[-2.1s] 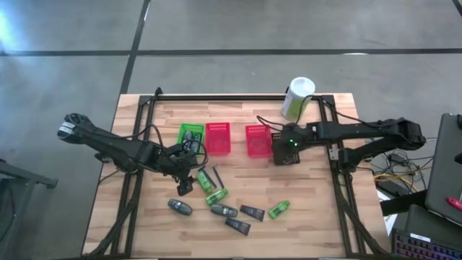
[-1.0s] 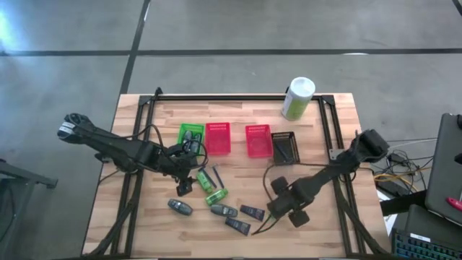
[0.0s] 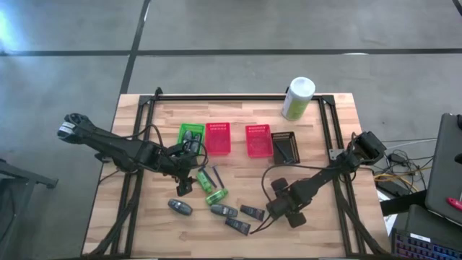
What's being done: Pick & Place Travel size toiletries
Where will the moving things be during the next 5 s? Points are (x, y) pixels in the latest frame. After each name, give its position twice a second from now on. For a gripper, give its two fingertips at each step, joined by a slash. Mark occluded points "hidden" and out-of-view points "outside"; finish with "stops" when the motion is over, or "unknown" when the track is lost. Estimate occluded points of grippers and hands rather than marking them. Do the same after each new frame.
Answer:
small green bottle: hidden (269, 189) (262, 179) (257, 180) (255, 179) (253, 179) (251, 177) (237, 162) (205, 131) (211, 134) (211, 133)
robot's left gripper: (194, 167)/(197, 180) (207, 169)/(206, 184) (235, 171)/(230, 183) (251, 176)/(246, 186) (254, 171)/(250, 181) (255, 171)/(251, 179) (254, 173)/(252, 177) (233, 153)/(232, 158) (202, 133)/(207, 135) (209, 134)/(213, 136) (209, 133)/(214, 135)
robot's right gripper: (285, 211)/(281, 203) (277, 196)/(276, 188) (269, 188)/(269, 181) (263, 185)/(263, 179) (261, 185)/(261, 179) (260, 186)/(260, 180) (259, 185)/(259, 178) (270, 170)/(274, 157) (282, 138)/(293, 128) (281, 141)/(290, 132) (282, 143)/(291, 133)

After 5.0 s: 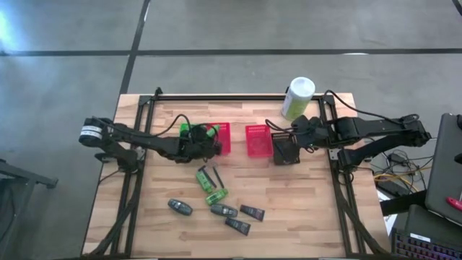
small green bottle: (211, 133) (219, 143) stops
small green bottle: (204, 182) (204, 182) (204, 182) (204, 182) (204, 182) (203, 180) (206, 178) (216, 158) (219, 134) (214, 140) (214, 140)
robot's left gripper: (209, 133)/(214, 135) (213, 135)/(222, 139) (209, 186)/(205, 198) (210, 184)/(204, 193) (206, 181)/(198, 187) (202, 177)/(196, 183) (201, 177)/(197, 186) (213, 157)/(218, 162) (213, 135)/(220, 136) (218, 134)/(226, 140) (214, 172)/(216, 185)
robot's right gripper: (282, 143)/(291, 133) (281, 143)/(292, 133) (283, 150)/(290, 139) (280, 158)/(287, 145) (280, 157)/(286, 145) (280, 157)/(286, 144) (280, 157)/(287, 144) (279, 152)/(287, 141) stops

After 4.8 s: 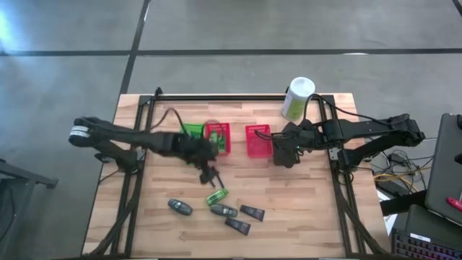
dark squeeze tube: (253, 212) (253, 212) (253, 212) hidden hidden hidden hidden (263, 162) (263, 162) (263, 160) hidden
robot's left gripper: (216, 161)/(219, 173) (212, 180)/(214, 194) (203, 181)/(205, 196) (202, 181)/(204, 196) (202, 180)/(204, 195) (203, 178)/(205, 192) (205, 175)/(209, 189) (204, 166)/(209, 180) (208, 157)/(212, 171) (208, 161)/(212, 175) (208, 161)/(211, 175)
robot's right gripper: (279, 151)/(288, 138) (277, 170)/(283, 157) (255, 202)/(258, 188) (244, 216)/(246, 201) (242, 216)/(245, 201) (243, 210)/(245, 203) (253, 160)/(258, 155) (257, 134)/(259, 132) (266, 168)/(272, 157) (263, 170)/(269, 159) (266, 175)/(271, 163)

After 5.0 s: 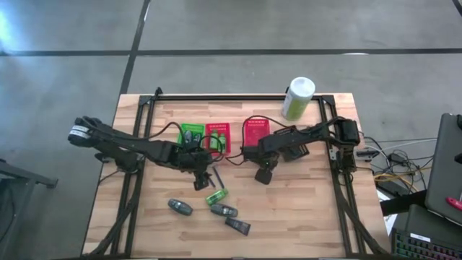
dark squeeze tube: hidden hidden (258, 149) (252, 131) hidden (253, 137) stops
robot's left gripper: (208, 161)/(211, 175) (207, 161)/(210, 175) (207, 161)/(210, 175) (208, 159)/(211, 173) (209, 159)/(212, 172) (205, 161)/(208, 175) (193, 167)/(194, 182) (183, 163)/(184, 179) stops
robot's right gripper: (266, 175)/(271, 163) (267, 171)/(270, 166) (262, 171)/(265, 167) (252, 141)/(257, 139) (249, 141)/(258, 139) (252, 165)/(258, 154) (245, 202)/(248, 190) (237, 227)/(239, 210) (229, 233)/(234, 217) (233, 237)/(237, 221) (227, 225)/(234, 212)

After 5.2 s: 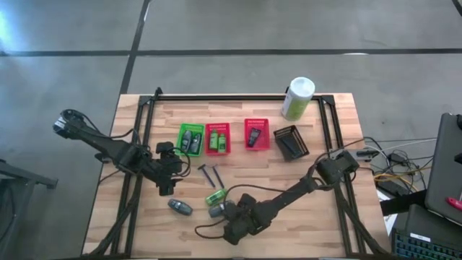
robot's left gripper: (182, 163)/(183, 179) (182, 163)/(183, 178) (184, 160)/(185, 175) (185, 159)/(186, 174) (185, 158)/(187, 173) (185, 158)/(187, 173) (185, 159)/(186, 174) (182, 191)/(174, 204) (185, 196)/(177, 210) (187, 202)/(180, 216) (188, 205)/(180, 218)
robot's right gripper: (228, 223)/(234, 212) (238, 216)/(240, 210) (248, 172)/(252, 168) (247, 126)/(253, 124) (251, 129)/(256, 126) (248, 129)/(256, 125) (235, 141)/(243, 131) (246, 179)/(251, 164) (253, 196)/(260, 178) (252, 159)/(260, 146) (258, 149)/(265, 139)

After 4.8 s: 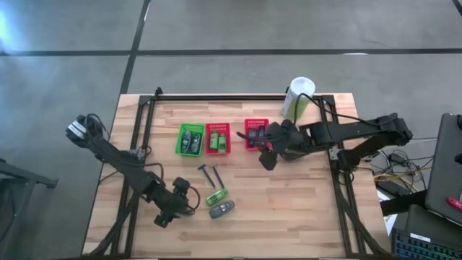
gray roll-on deodorant: (180, 207) hidden hidden (190, 152) (193, 141) stops
robot's left gripper: (187, 205)/(179, 218) (187, 205)/(179, 218) (187, 202)/(183, 212) (187, 161)/(192, 169) (188, 132)/(195, 134) (192, 132)/(200, 134) (192, 131)/(200, 133) (193, 138)/(199, 144) (195, 158)/(198, 168) (197, 172)/(197, 184) (202, 178)/(202, 191)
robot's right gripper: (258, 149)/(265, 139) (258, 150)/(265, 140) (258, 150)/(265, 140) (257, 150)/(266, 138) (257, 148)/(266, 136) (257, 147)/(267, 134) (257, 148)/(267, 135) (235, 161)/(241, 149) (244, 202)/(242, 186) (236, 206)/(238, 191) (250, 189)/(253, 169)

